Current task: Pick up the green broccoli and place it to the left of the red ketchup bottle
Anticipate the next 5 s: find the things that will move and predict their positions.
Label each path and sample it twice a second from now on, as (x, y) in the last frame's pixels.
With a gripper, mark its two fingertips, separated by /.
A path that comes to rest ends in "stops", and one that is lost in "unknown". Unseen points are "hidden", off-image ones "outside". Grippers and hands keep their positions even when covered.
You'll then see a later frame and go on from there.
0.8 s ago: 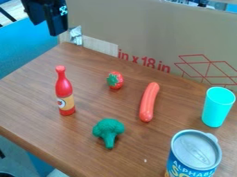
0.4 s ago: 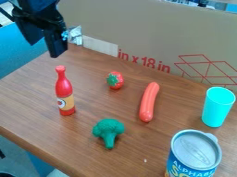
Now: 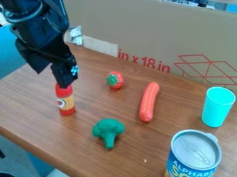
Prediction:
green toy broccoli: (108, 132) (108, 132) (108, 132) (108, 132) (108, 132) (115, 131) (121, 130) (118, 110) (93, 66) (46, 19) (24, 40)
black robot gripper: (39, 74)/(63, 88) (58, 107)/(86, 118) (70, 130)/(100, 138) (71, 144)/(101, 152) (84, 150)/(114, 156) (97, 149)/(120, 153) (110, 148)/(125, 150) (106, 129)/(117, 132) (75, 86)/(84, 90) (27, 38)/(34, 40) (9, 55)/(15, 57)

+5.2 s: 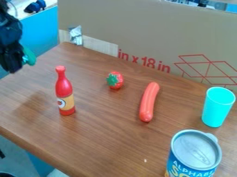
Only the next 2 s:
green toy broccoli: (22, 57) (31, 75) (29, 79) stops
black robot gripper: (7, 71)/(13, 73) (15, 87)/(21, 89) (12, 89)/(18, 93) (13, 84)/(27, 90) (6, 57)/(21, 66)

